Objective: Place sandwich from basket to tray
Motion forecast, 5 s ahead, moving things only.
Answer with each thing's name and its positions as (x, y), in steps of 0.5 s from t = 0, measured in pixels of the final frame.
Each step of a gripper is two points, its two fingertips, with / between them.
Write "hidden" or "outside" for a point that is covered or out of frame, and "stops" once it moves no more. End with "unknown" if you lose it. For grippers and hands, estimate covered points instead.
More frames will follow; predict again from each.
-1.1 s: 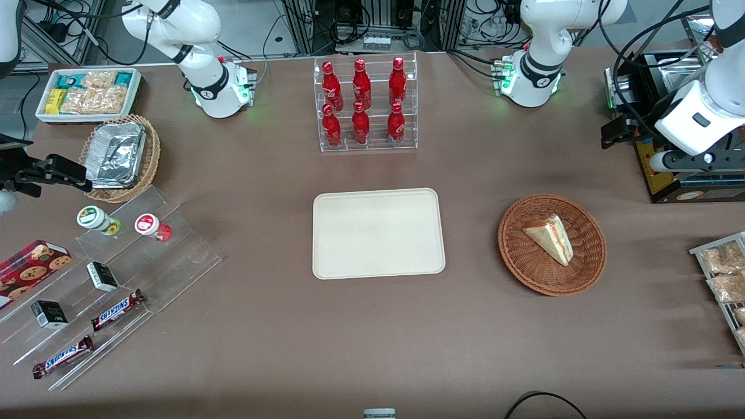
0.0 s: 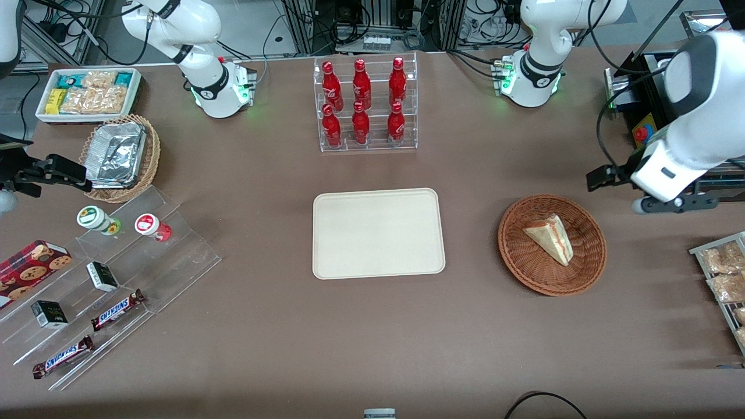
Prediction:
triangular sandwich: (551, 239) (551, 239) (551, 239) (551, 239) (551, 239) (551, 239) (548, 239) (534, 239) (475, 235) (417, 234) (389, 233)
gripper: (590, 188)/(631, 185) (571, 210)/(604, 198) (556, 225)/(580, 204) (547, 234)/(569, 213) (541, 240)/(562, 220) (538, 235)/(554, 219) (545, 229)/(551, 223) (530, 222)/(535, 219) (467, 214)/(472, 213) (410, 214)/(415, 213) (389, 215)/(394, 215)

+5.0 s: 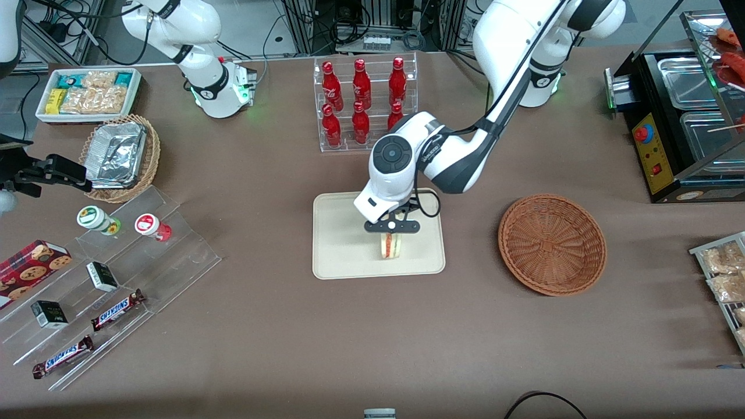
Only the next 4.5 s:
gripper: (390, 214)/(396, 214) (382, 221)/(387, 221) (378, 220)/(384, 220) (370, 219)/(390, 217) (364, 221)/(398, 217) (391, 217)/(430, 214) (444, 222)/(485, 219) (516, 209)/(559, 209) (561, 185)/(605, 186) (594, 160)/(641, 163)

